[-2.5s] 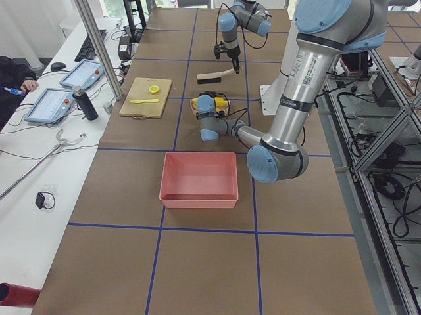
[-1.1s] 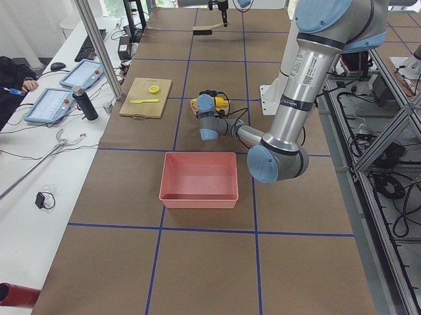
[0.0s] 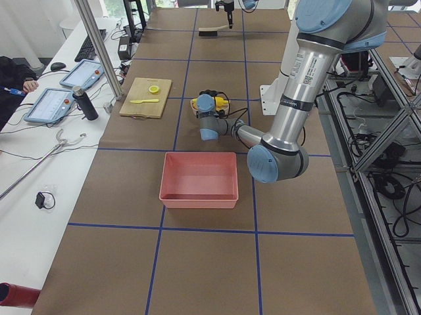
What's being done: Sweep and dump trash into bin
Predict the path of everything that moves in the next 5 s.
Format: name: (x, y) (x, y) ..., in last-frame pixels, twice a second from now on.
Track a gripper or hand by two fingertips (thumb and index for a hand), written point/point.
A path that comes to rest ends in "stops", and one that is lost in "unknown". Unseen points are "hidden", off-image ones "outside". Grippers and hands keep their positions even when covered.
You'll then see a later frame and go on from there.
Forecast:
operator's hand: (26, 89)/(31, 91) (26, 89)/(31, 91) (26, 89)/(31, 91) (26, 89)/(31, 91) (26, 89)/(31, 91) (26, 89)/(30, 91) (33, 93)/(38, 98) (41, 98)/(47, 106) (46, 102)/(53, 111) stops
robot's left gripper: (204, 116)/(219, 115) (204, 116)/(219, 116) (204, 117)/(219, 116) (203, 117)/(218, 117) (203, 118)/(218, 119) (202, 117)/(217, 117) (202, 117)/(217, 116) (199, 117)/(214, 117) (196, 119)/(211, 118) stops
robot's right gripper: (233, 30)/(233, 28) (233, 30)/(233, 29) (233, 30)/(233, 27) (232, 27)/(231, 23) (231, 24)/(231, 20) (229, 22)/(229, 18) (226, 18)/(226, 13) (226, 16)/(226, 12) (227, 11)/(227, 6) (229, 7)/(229, 3) (229, 7)/(229, 2)

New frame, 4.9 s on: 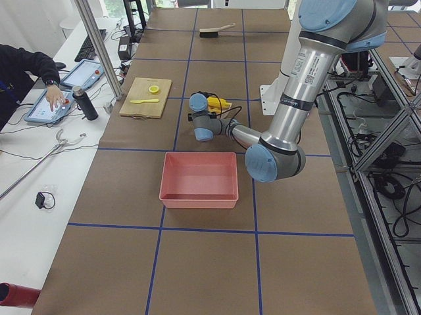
beige dustpan: (210, 108) (210, 108) (210, 108) (207, 107) (204, 107) (203, 107) (202, 107) (202, 108) (202, 107) (202, 107) (200, 104)
yellow toy corn cob: (212, 101) (212, 101) (211, 101) (208, 101) (204, 100) (202, 100) (202, 101) (201, 102) (201, 101) (201, 101) (199, 98)
tan toy ginger root: (219, 108) (219, 108) (218, 108) (215, 107) (212, 107) (210, 106) (210, 107) (210, 107) (210, 107) (210, 106) (208, 104)
robot's left gripper: (196, 120)/(211, 119) (196, 120)/(211, 119) (196, 121)/(211, 119) (196, 121)/(211, 120) (198, 120)/(209, 120) (203, 121)/(203, 121) (196, 119)/(210, 119) (195, 118)/(211, 118) (195, 118)/(211, 117) (200, 118)/(207, 117) (203, 116)/(203, 116)
robot's right gripper: (229, 7)/(229, 2) (229, 7)/(229, 2) (229, 7)/(230, 2) (229, 7)/(230, 2) (229, 7)/(230, 2) (233, 4)/outside (235, 1)/outside outside outside (228, 2)/outside (227, 2)/outside

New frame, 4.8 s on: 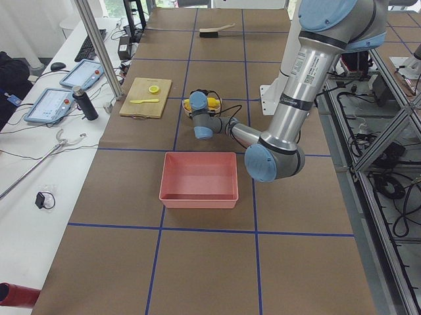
beige dustpan: (202, 107) (198, 101) (193, 96) (189, 98) (187, 119) (185, 141) (185, 155) (188, 165) (190, 173) (187, 176) (183, 179)
yellow toy corn cob: (201, 101) (196, 95) (192, 88) (187, 89) (184, 108) (180, 128) (181, 141) (184, 150) (186, 158) (184, 159) (181, 162)
yellow-brown toy potato: (191, 106) (187, 101) (182, 95) (179, 97) (178, 119) (177, 141) (178, 156) (181, 166) (183, 175) (180, 177) (177, 176)
tan toy ginger root: (210, 106) (206, 101) (202, 95) (199, 96) (196, 117) (193, 138) (194, 152) (196, 160) (198, 168) (196, 171) (194, 174)
robot's left gripper: (203, 117)/(203, 117) (203, 113)/(203, 113) (201, 106)/(201, 106) (190, 106)/(190, 106) (183, 118)/(183, 118) (193, 150)/(193, 150) (212, 176)/(212, 176) (212, 182)/(212, 182) (209, 183)/(209, 183) (206, 186)/(206, 186) (195, 191)/(195, 191)

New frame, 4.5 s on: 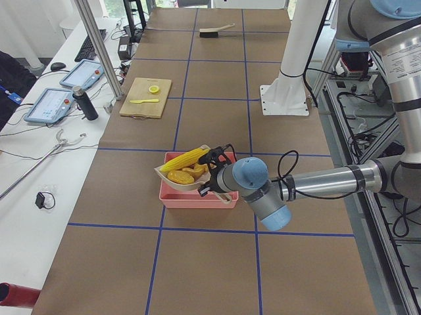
beige dustpan: (187, 176) (183, 179) (179, 182) (175, 183) (171, 178) (167, 172) (165, 153) (163, 133) (173, 111) (189, 93) (196, 94)
yellow toy corn cob: (184, 159) (181, 162) (178, 164) (178, 166) (183, 166) (188, 167) stops
yellow-brown toy potato: (180, 177) (177, 176) (173, 176) (171, 175) hidden hidden hidden (178, 192) stops
tan toy ginger root: (196, 171) (194, 174) (193, 178) (192, 182) (193, 187) (196, 191) (206, 182) (216, 173) (220, 169) stops
robot's left gripper: (206, 186)/(206, 186) (195, 191)/(195, 191) (192, 195)/(192, 195) (186, 197)/(186, 197) (178, 193)/(178, 193) (175, 187)/(175, 187) (175, 177)/(175, 177) (173, 151)/(173, 151) (182, 121)/(182, 121) (193, 102)/(193, 102) (204, 101)/(204, 101)

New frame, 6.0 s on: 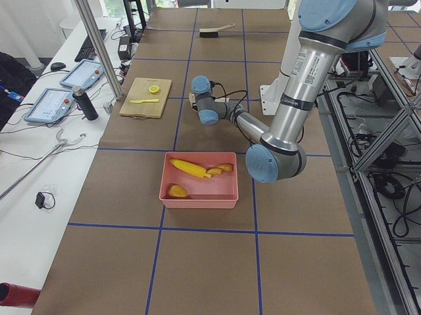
robot's left gripper: (207, 112)/(207, 112) (207, 115)/(207, 115) (207, 114)/(207, 114) (209, 114)/(209, 114) (209, 114)/(209, 114) (203, 113)/(213, 115) (198, 109)/(214, 112) (191, 105)/(207, 107) (169, 109)/(186, 106) (141, 134)/(158, 123) (152, 179)/(165, 162)
robot's right gripper: (229, 3)/outside (230, 3)/outside (230, 4)/outside (229, 5)/outside (225, 4)/outside (225, 4)/outside (220, 2)/outside stops

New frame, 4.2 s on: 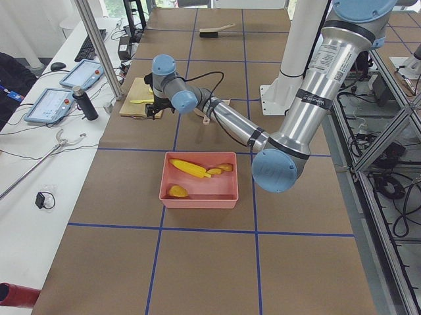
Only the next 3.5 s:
robot's left gripper: (155, 117)/(173, 111) (142, 153)/(157, 138) (164, 202)/(178, 184) (195, 239)/(204, 217) (203, 247)/(207, 221) (196, 243)/(201, 218) (194, 241)/(199, 216) (193, 240)/(198, 215)

